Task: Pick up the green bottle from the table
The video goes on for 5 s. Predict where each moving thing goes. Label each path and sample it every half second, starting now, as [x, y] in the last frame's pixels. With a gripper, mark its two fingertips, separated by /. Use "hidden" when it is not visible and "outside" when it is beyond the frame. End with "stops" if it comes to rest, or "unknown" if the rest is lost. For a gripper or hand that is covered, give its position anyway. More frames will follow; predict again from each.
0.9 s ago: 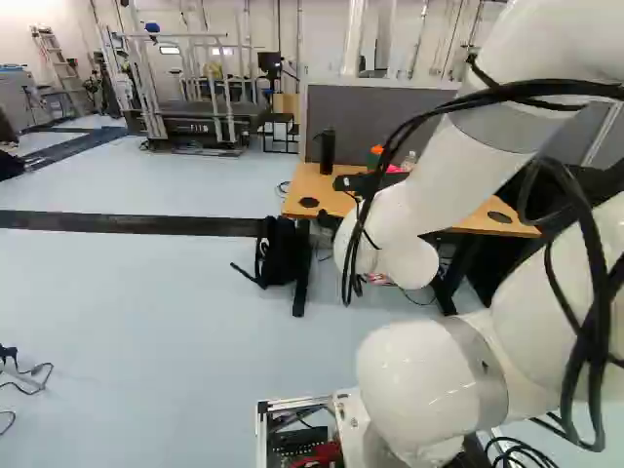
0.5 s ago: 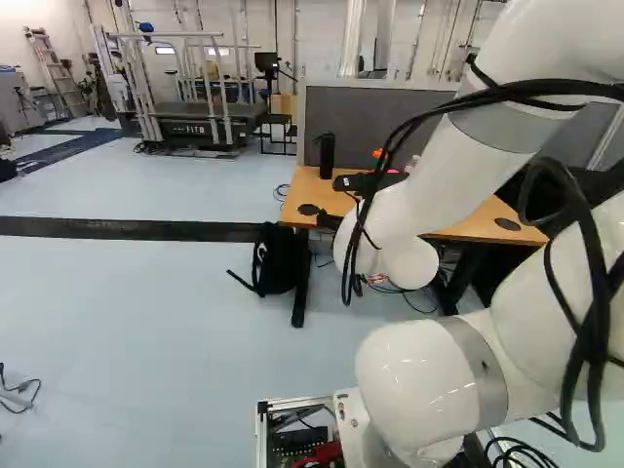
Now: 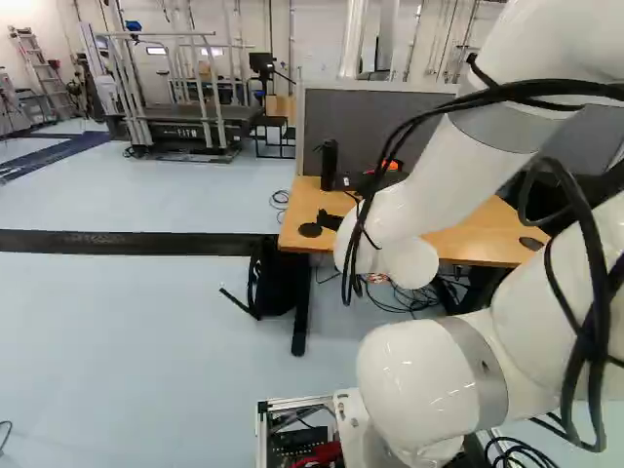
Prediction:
green bottle with orange cap: [388, 183] hidden hidden hidden [394, 197] [394, 197] [394, 196] [394, 196] [393, 195] stops
robot's right gripper: [319, 208]/[361, 207] [318, 205]/[359, 204] [321, 197]/[361, 198] [329, 190]/[367, 198] [343, 186]/[378, 202] [363, 189]/[399, 201] [365, 187]/[401, 198] [366, 184]/[400, 194] [370, 180]/[402, 191] [380, 181]/[398, 188] [383, 177]/[398, 183]

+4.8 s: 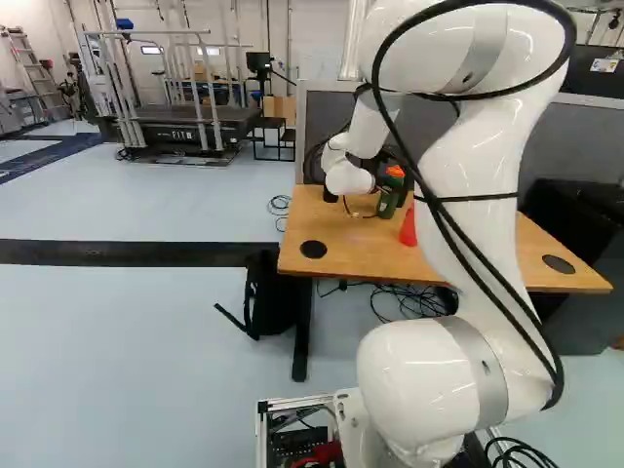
green bottle with orange cap: [390, 193] [392, 188] [394, 182] [390, 179] [386, 177] [383, 180] [380, 182] hidden hidden [353, 209] [349, 214]
robot's right gripper: [383, 181]/[397, 186] [386, 174]/[401, 180] [385, 170]/[402, 176] [381, 163]/[399, 170] [375, 161]/[394, 168] [374, 161]/[393, 168] [371, 162]/[390, 169] [364, 166]/[384, 171] [354, 174]/[373, 177] [343, 186]/[362, 188] [335, 197]/[354, 197]

